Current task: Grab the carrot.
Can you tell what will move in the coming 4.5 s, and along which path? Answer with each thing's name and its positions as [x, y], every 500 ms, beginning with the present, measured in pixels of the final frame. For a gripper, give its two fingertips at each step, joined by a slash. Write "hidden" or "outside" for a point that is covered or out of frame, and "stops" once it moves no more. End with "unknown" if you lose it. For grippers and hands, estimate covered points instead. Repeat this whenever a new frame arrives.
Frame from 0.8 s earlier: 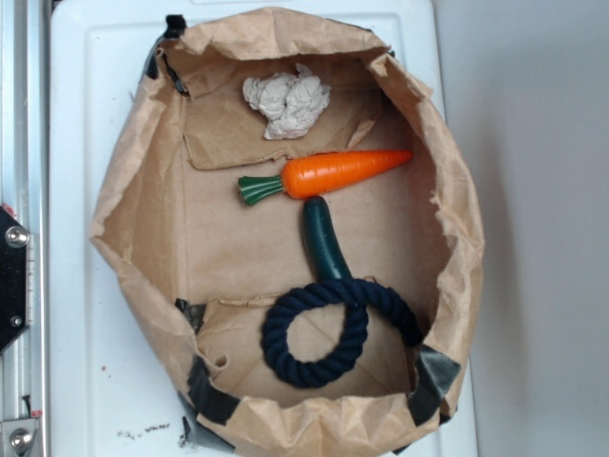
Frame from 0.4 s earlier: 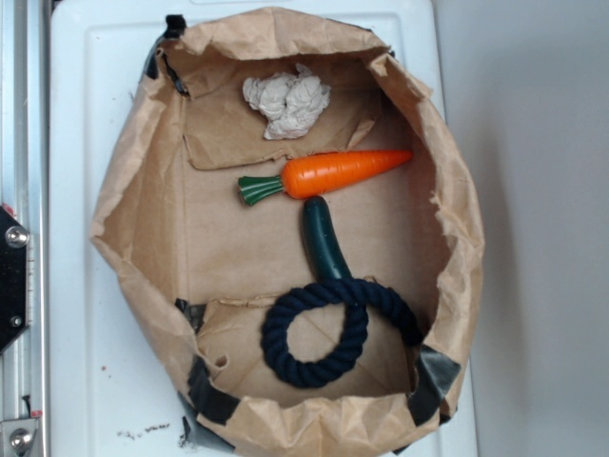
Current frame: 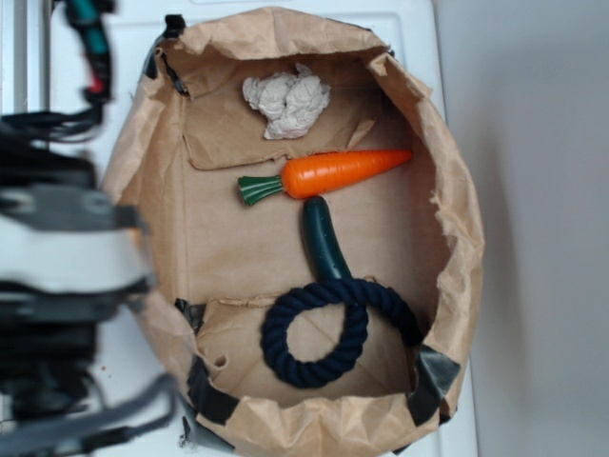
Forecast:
dark green toy cucumber: [324, 242] [324, 242] [324, 242] [324, 242] [324, 242] [324, 242] [332, 241] [341, 239] [354, 241] [362, 244]
crumpled white paper: [287, 102] hidden hidden hidden hidden hidden hidden hidden hidden [328, 97]
black robot gripper: [81, 214]/[76, 309] [206, 171]/[190, 270] [296, 145]/[273, 245] [316, 134]/[295, 232] [305, 124]/[286, 220] [304, 124]/[286, 219] [303, 126]/[296, 218] [302, 129]/[307, 216] [311, 138]/[323, 210] [319, 149]/[329, 199]

